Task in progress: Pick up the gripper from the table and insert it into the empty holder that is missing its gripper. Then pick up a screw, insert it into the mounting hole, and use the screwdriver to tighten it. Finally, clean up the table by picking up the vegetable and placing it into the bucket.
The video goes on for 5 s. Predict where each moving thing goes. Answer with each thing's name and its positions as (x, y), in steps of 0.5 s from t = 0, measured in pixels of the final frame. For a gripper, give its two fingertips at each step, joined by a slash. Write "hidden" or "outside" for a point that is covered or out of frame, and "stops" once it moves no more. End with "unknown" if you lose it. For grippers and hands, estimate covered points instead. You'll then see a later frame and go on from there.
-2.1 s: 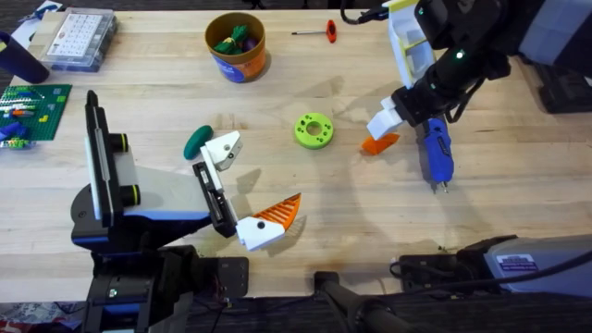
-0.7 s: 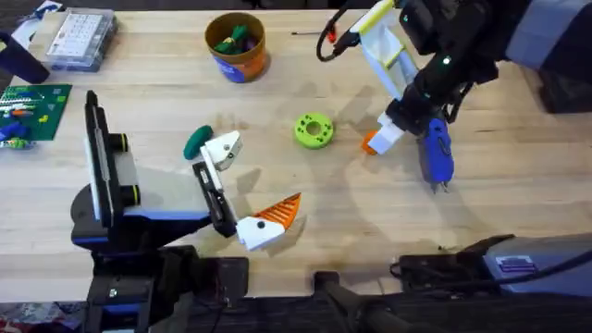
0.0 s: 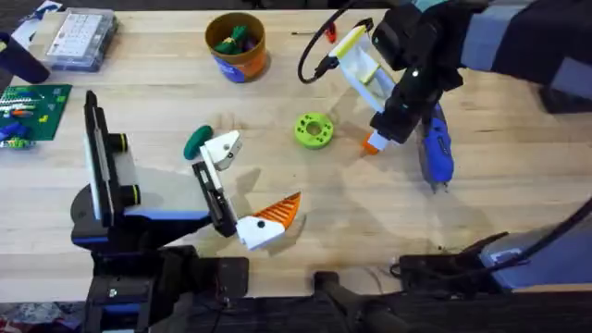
orange gripper finger: (378, 142) (348, 126) (318, 110) (300, 113) (287, 121) (278, 129) (270, 137) (262, 145) stops
robot's right gripper: (382, 144)/(382, 144) (375, 121)/(375, 121) (333, 111)/(333, 111) (313, 105)/(313, 105) (299, 122)/(299, 122) (284, 129)/(284, 129) (278, 141)/(278, 141) (273, 146)/(273, 146) stops

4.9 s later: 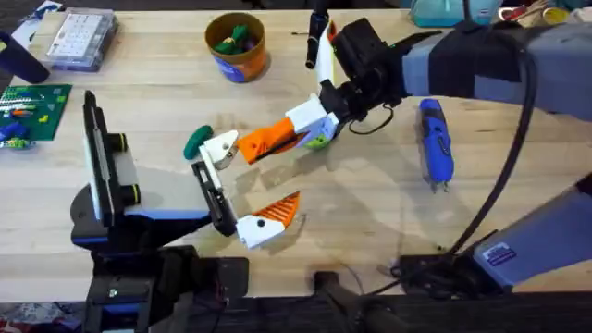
orange gripper finger: (258, 145) (255, 143) (248, 140) (247, 140) (245, 140) (244, 139) (240, 137) (233, 137) (228, 138) (232, 140) (240, 144)
robot's left gripper: (277, 147)/(303, 194) (275, 146)/(302, 191) (272, 142)/(300, 186) (273, 144)/(301, 189) (270, 141)/(299, 184) (269, 141)/(299, 183) (269, 141)/(299, 182) (263, 137)/(295, 174) (261, 135)/(293, 172) (262, 135)/(294, 174) (274, 145)/(301, 189)
robot's right gripper: (271, 145)/(271, 145) (268, 140)/(268, 140) (262, 140)/(262, 140) (261, 145)/(261, 145) (255, 139)/(255, 139) (253, 140)/(253, 140) (249, 137)/(249, 137) (236, 137)/(236, 137) (223, 133)/(233, 145) (224, 131)/(239, 149) (250, 125)/(267, 152)

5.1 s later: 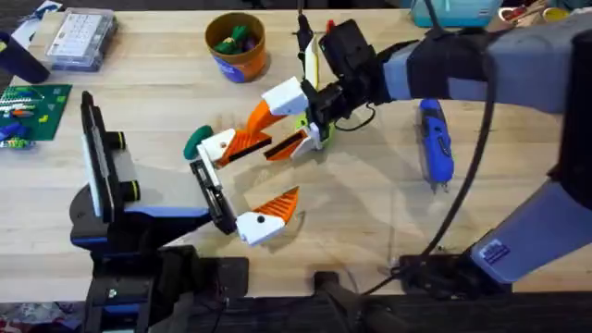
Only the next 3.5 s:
robot's left gripper: (274, 145)/(301, 190) (274, 145)/(301, 190) (274, 145)/(301, 190) (274, 145)/(301, 190) (271, 142)/(299, 185) (268, 140)/(298, 182) stops
robot's right gripper: (252, 129)/(269, 154) (264, 135)/(275, 151) (266, 132)/(272, 141) (259, 141)/(260, 141) (252, 131)/(252, 131) (249, 131)/(249, 131) (246, 132)/(246, 132) (243, 132)/(247, 135)

